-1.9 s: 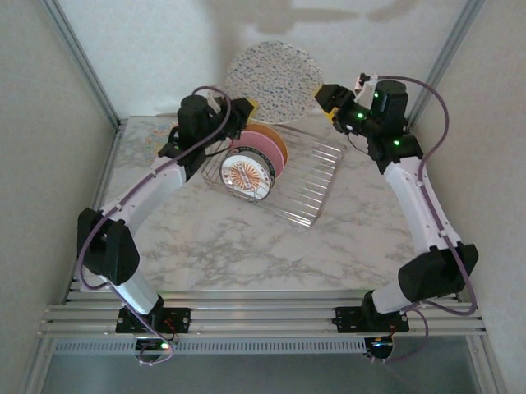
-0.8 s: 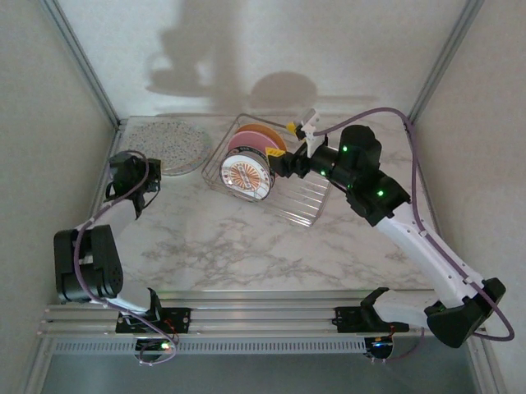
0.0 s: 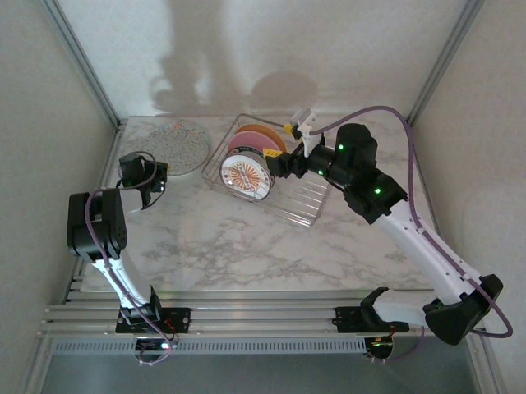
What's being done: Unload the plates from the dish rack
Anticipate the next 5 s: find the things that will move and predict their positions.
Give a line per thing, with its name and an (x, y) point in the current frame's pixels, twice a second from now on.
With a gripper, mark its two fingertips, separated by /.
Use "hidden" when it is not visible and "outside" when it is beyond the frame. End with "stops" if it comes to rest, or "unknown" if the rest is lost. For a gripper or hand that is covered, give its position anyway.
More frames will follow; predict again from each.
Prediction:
robot's left gripper: (166, 168)/(166, 167) (169, 164)/(169, 163) (170, 161)/(170, 157) (170, 169)/(171, 158) (168, 171)/(170, 159) (166, 174)/(168, 162) (162, 175)/(165, 159) (159, 130)/(162, 112) (192, 128)/(201, 114) (191, 141)/(201, 128) (192, 146)/(202, 132)
robot's right gripper: (264, 151)/(284, 130) (262, 150)/(281, 130) (260, 151)/(279, 130) (259, 149)/(278, 129) (259, 149)/(278, 129) (259, 151)/(278, 131) (264, 148)/(285, 130) (293, 135)/(311, 125) (285, 139)/(296, 131) (277, 137)/(287, 129) (276, 139)/(284, 132)

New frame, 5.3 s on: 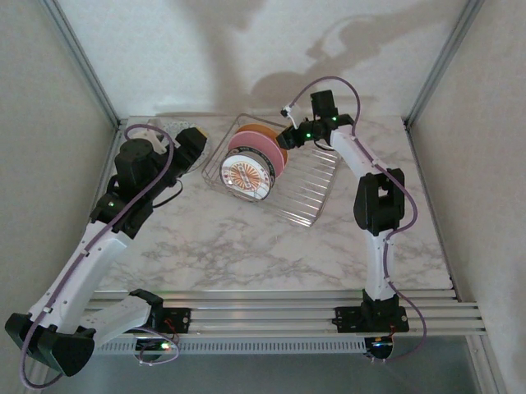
orange plate: (261, 147) (261, 147) (261, 146) (261, 144) (261, 140) (264, 132) (274, 112) (283, 92) (282, 92) (278, 96) (275, 98)
robot's left gripper: (193, 147)/(203, 133) (195, 147)/(206, 134) (197, 148)/(207, 134) (197, 148)/(207, 134) (198, 147)/(209, 133) (198, 146)/(209, 132) (201, 145)/(211, 132) (222, 136)/(234, 123) (248, 127)/(261, 115) (252, 125)/(261, 118) (254, 119)/(255, 118)
robot's right gripper: (276, 140)/(283, 134) (275, 139)/(282, 133) (273, 140)/(277, 135) (273, 136)/(275, 133) (271, 132)/(273, 130) (276, 122)/(279, 120) (290, 102)/(292, 100) (309, 79)/(312, 78) (308, 94)/(311, 93) (304, 99)/(307, 99) (302, 99)/(310, 101)

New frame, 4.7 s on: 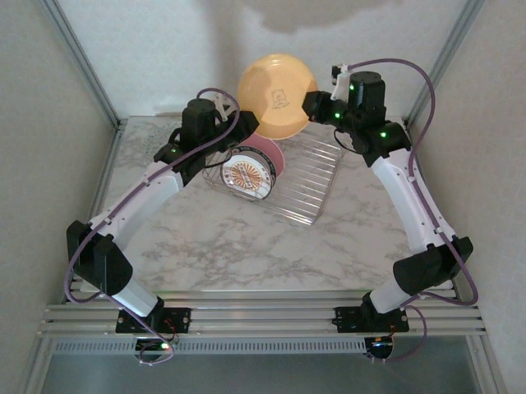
orange plate: (277, 96) (260, 101) (199, 125) (171, 191) (176, 200) (181, 209) (184, 215) stops
robot's left gripper: (255, 122)/(258, 119) (242, 121)/(243, 121) (177, 151)/(178, 151) (161, 226)/(162, 225) (168, 244)/(168, 243) (173, 242)/(173, 241) (175, 242)/(176, 236) (173, 248)/(177, 231) (161, 226)/(166, 205) (157, 173)/(165, 153) (180, 142)/(192, 125)
robot's right gripper: (304, 99)/(307, 100) (298, 99)/(315, 103) (269, 122)/(291, 109) (247, 163)/(262, 137) (247, 175)/(260, 147) (248, 175)/(261, 147) (253, 161)/(272, 139) (267, 133)/(290, 116) (273, 142)/(291, 128) (270, 146)/(285, 132) (268, 142)/(281, 130)

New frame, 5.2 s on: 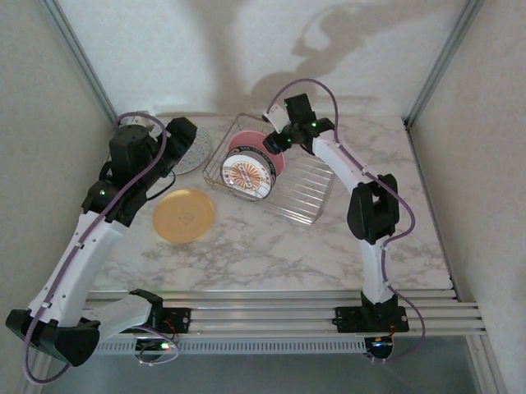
pink plate: (256, 155) (256, 154) (256, 151) (256, 149) (258, 138) (267, 114) (277, 99) (278, 101) (279, 102) (263, 119) (223, 158)
robot's left gripper: (180, 141)/(192, 124) (183, 138)/(195, 122) (183, 138)/(196, 122) (183, 138)/(195, 121) (183, 136)/(195, 119) (187, 132)/(199, 117) (211, 130)/(224, 116) (243, 131)/(257, 119) (253, 129)/(261, 123) (255, 123)/(256, 122) (209, 143)/(210, 142)
robot's right gripper: (268, 143)/(281, 131) (267, 144)/(276, 134) (268, 141)/(272, 136) (268, 137)/(270, 134) (270, 128)/(272, 125) (279, 107)/(282, 104) (312, 82)/(316, 80) (311, 95)/(315, 96) (300, 113)/(302, 115) (300, 110)/(307, 113) (297, 119)/(317, 116)

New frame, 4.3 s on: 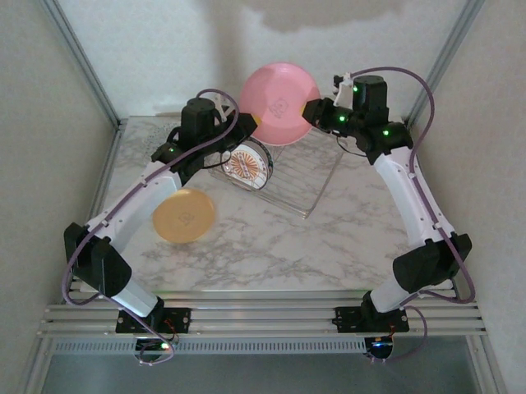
pink plate: (279, 103) (239, 142) (199, 181) (182, 202) (181, 210) (183, 214) stops
robot's left gripper: (257, 123)/(257, 123) (241, 128)/(242, 127) (175, 192)/(175, 190) (170, 237)/(170, 235) (168, 234)/(169, 233) (172, 235)/(172, 233) (173, 237)/(175, 227) (173, 240)/(177, 226) (172, 239)/(175, 226) (167, 206)/(171, 192) (194, 150)/(203, 140)
robot's right gripper: (302, 111)/(304, 113) (301, 110)/(318, 113) (270, 155)/(288, 140) (264, 169)/(279, 148) (264, 171)/(279, 150) (262, 171)/(278, 151) (261, 172)/(276, 152) (260, 170)/(275, 151) (260, 165)/(278, 147) (272, 149)/(287, 141) (272, 147)/(280, 142)

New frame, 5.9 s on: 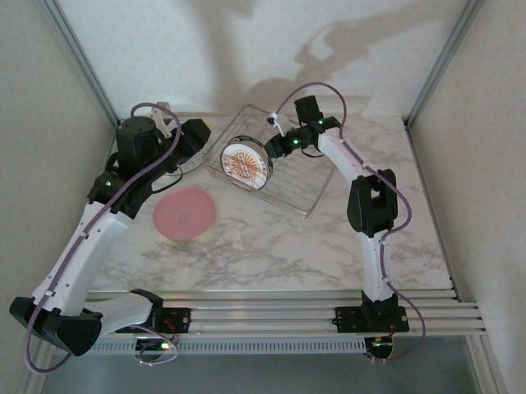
white plate with green lettered rim: (249, 158) (249, 158) (250, 158) (252, 149) (259, 134) (280, 104) (273, 100) (263, 103) (240, 111) (209, 141) (185, 174)
robot's left gripper: (199, 135)/(208, 126) (198, 135)/(208, 126) (196, 135)/(206, 126) (196, 135)/(206, 126) (198, 134)/(208, 125) (217, 134)/(229, 124) (243, 135)/(254, 124) (250, 121)/(251, 121) (241, 124)/(242, 123) (188, 157)/(188, 156) (171, 210)/(171, 209)
robot's right gripper: (264, 151)/(269, 147) (258, 151)/(262, 148) (259, 148)/(261, 147) (259, 146)/(260, 145) (270, 123)/(270, 122) (298, 96)/(300, 96) (297, 99)/(298, 99) (295, 101)/(296, 102) (289, 103)/(302, 108) (274, 132)/(290, 122) (252, 169)/(264, 146)

